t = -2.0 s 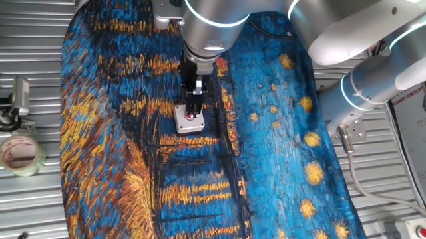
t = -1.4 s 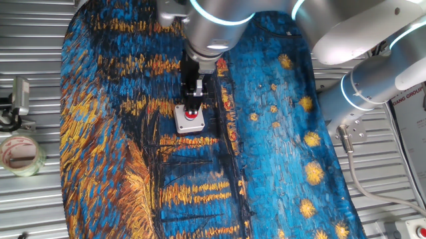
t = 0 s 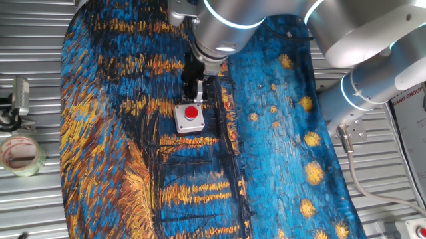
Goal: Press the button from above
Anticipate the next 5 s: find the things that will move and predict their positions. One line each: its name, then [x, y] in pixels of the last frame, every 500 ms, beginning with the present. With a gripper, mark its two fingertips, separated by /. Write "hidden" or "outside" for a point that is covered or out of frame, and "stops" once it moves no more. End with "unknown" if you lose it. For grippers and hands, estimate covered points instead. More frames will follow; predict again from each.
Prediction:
gripper: [185, 95]/[185, 95] [191, 96]/[191, 96] [191, 96]/[191, 96] [197, 97]/[197, 97] [197, 97]/[197, 97] [198, 97]/[198, 97] [195, 102]/[195, 102] [196, 103]/[196, 103] [194, 105]/[194, 105] [193, 107]/[193, 107] [192, 108]/[192, 108]

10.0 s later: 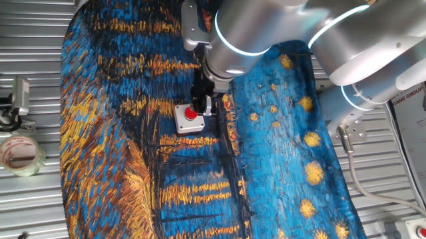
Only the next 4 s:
gripper: [193, 107]/[193, 107] [193, 106]/[193, 106] [194, 105]/[194, 105] [195, 105]/[195, 105] [198, 102]/[198, 102] stops

